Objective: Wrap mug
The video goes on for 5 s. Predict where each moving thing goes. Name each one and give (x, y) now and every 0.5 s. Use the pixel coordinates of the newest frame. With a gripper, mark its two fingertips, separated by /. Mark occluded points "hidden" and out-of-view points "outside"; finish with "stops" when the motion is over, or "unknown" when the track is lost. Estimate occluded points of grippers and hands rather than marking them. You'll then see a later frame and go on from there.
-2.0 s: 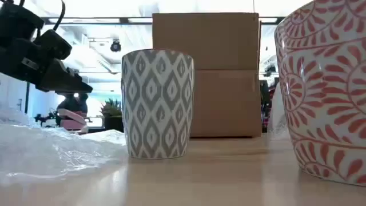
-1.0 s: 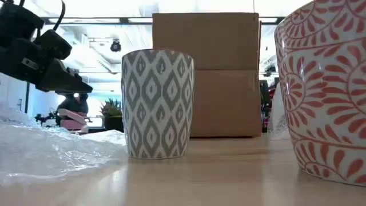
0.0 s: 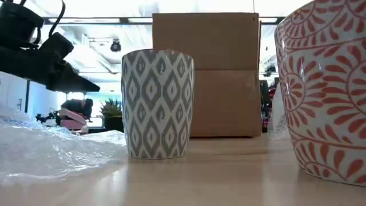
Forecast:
red floral-patterned mug: (342, 92) (342, 92) (342, 92) (342, 92) (342, 92) (342, 92) (342, 92) (342, 92) (342, 89) (337, 90) (327, 105)
cardboard box: (206, 75) (206, 75) (206, 75) (206, 75) (206, 75) (205, 74) (201, 74) (195, 73) (192, 73) stops
bubble wrap sheet: (49, 146) (49, 146) (49, 146) (49, 146) (51, 142) (55, 121) (56, 113) stops
bubble wrap sheet: (326, 94) (326, 94) (326, 94) (326, 94) (326, 94) (326, 94) (326, 94) (326, 94) (326, 94) (332, 91) (340, 86)
left gripper: (100, 89)/(86, 93) (105, 51)/(73, 88) (80, 75)/(62, 71) (67, 110)/(78, 99) (92, 130)/(93, 125) (121, 106)/(108, 100) (134, 91)/(119, 86) (137, 84)/(128, 80) (139, 79)/(133, 77) stops
right gripper: outside outside outside outside outside (253, 48)/(266, 50) (266, 51)/(281, 52) (289, 57)/(306, 55) (320, 60)/(338, 54) (322, 72)/(333, 66) (314, 88)/(319, 87)

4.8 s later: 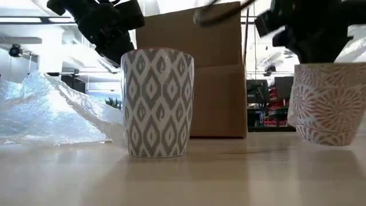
grey diamond-patterned mug: (158, 103) (158, 103) (158, 103) (158, 103) (158, 103) (158, 103) (158, 103) (157, 102) (183, 102) (250, 103) (317, 103)
red floral-patterned mug: (330, 104) (323, 107) (316, 111) stops
cardboard box: (192, 73) (192, 73) (192, 73) (192, 73) (192, 73) (202, 75) (206, 75) stops
bubble wrap sheet: (56, 113) (56, 113) (56, 113) (56, 113) (56, 113) (56, 113) (56, 113) (56, 113) (56, 115) (57, 118) (58, 121)
bubble wrap sheet: (340, 87) (339, 85) (339, 83) (317, 92) stops
left gripper: (140, 78)/(133, 76) (140, 78)/(134, 76) (140, 77)/(134, 76) (140, 77)/(134, 76) (142, 76)/(136, 75) (141, 77)/(135, 75) (140, 77)/(135, 75) (137, 79)/(132, 65) (134, 80)/(130, 57) stops
right gripper: (316, 89)/(321, 87) (311, 88)/(316, 86) (306, 88)/(310, 86) (271, 34)/(292, 27) (244, 64)/(253, 61) (244, 69)/(249, 66) outside outside (196, 81)/(205, 76) (262, 84)/(267, 80) (327, 87)/(329, 84)

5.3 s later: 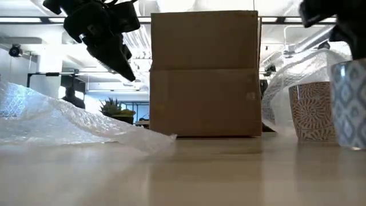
bubble wrap sheet: (58, 122) (58, 125) (58, 127) (75, 126) (111, 127) (132, 130) (119, 129) (117, 128) (109, 127) (100, 126) (133, 127)
left gripper: (134, 80)/(130, 57) (133, 78)/(129, 56) (97, 76)/(98, 65) (62, 76)/(67, 73) (44, 88)/(50, 84) (21, 107)/(23, 100) (0, 112)/(0, 107) (0, 120)/(0, 116) (0, 123)/(0, 118) stops
right gripper: (365, 89)/(365, 86) (348, 53)/(352, 48) (236, 30)/(242, 40) (184, 86)/(190, 95) (224, 135)/(231, 134) (269, 121)/(276, 122) (256, 125)/(262, 124) (189, 137)/(193, 136) (180, 137)/(184, 137) (170, 138)/(174, 138) (240, 136)/(246, 135)

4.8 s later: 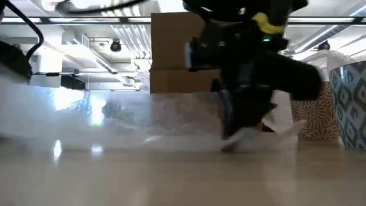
grey diamond-patterned mug: (357, 105) (357, 105) (357, 105) (357, 105) (331, 68) (305, 30) (252, 36) (198, 42) (154, 76) (121, 101) (114, 103)
bubble wrap sheet: (120, 122) (152, 134) (152, 146) (152, 146) (153, 146) (154, 146) (156, 149) (157, 151) (159, 154) stops
left gripper: (0, 134)/(0, 130) (0, 109)/(0, 104) (0, 89)/(0, 83) (0, 114)/(5, 109) (60, 113)/(61, 108) (120, 112)/(117, 107) (97, 83)/(101, 80) (73, 53)/(84, 52) (56, 64)/(74, 57) (45, 78)/(67, 67) (45, 79)/(66, 69)
right gripper: (224, 151)/(231, 149) (264, 114)/(269, 114) (295, 47)/(297, 43) (365, 89)/(365, 86) (345, 44)/(350, 43) (323, 0)/(335, 0) (263, 14)/(275, 11) (204, 27)/(215, 22) (155, 64)/(165, 56) (129, 78)/(138, 72) (179, 61)/(185, 59)

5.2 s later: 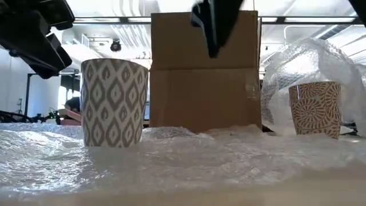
red floral-patterned mug: (316, 111) (316, 111) (322, 111) (335, 111) stops
bubble wrap sheet: (160, 157) (160, 157) (170, 146) (174, 120) (115, 99) (106, 94) (106, 94) (106, 94) (103, 95) (94, 106) (91, 109)
left gripper: (45, 78)/(66, 68) (47, 78)/(67, 66) (52, 80)/(73, 73) (61, 92)/(82, 91) (72, 104)/(88, 94) (80, 91)/(95, 85) (84, 86)/(97, 79) (88, 81)/(100, 74) (92, 77)/(102, 70) (91, 77)/(101, 70) (97, 58)/(107, 51)
right gripper: (212, 57)/(216, 56) (266, 102)/(277, 103) (277, 123)/(286, 126) (240, 100)/(248, 101) (165, 32)/(173, 32) (132, 37)/(141, 40) (155, 46)/(162, 47) (178, 56)/(184, 54) (185, 63)/(191, 61) (142, 69)/(151, 69) (128, 72)/(137, 73)

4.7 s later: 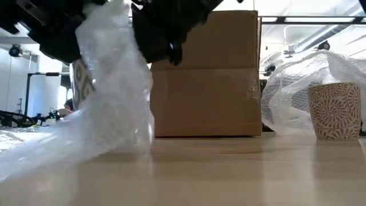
bubble wrap sheet: (91, 112) (91, 108) (83, 100) (79, 97) (82, 97) (76, 92) (71, 87) (79, 98) (88, 109) (77, 100) (73, 94)
left gripper: (89, 77)/(100, 70) (102, 46)/(111, 39) (94, 64)/(104, 56) (92, 69)/(104, 60) (99, 58)/(113, 50) (93, 64)/(106, 56) (87, 70)/(100, 62) (89, 73)/(104, 65) (86, 75)/(105, 68) (63, 65)/(89, 60) (70, 58)/(99, 53)
right gripper: (129, 72)/(137, 72) (127, 72)/(136, 73) (118, 58)/(127, 60) (118, 57)/(127, 59) (128, 69)/(137, 70) (124, 54)/(132, 57) (121, 40)/(127, 43) (106, 47)/(116, 51) (114, 61)/(128, 67) (117, 54)/(130, 61) (120, 41)/(138, 72)

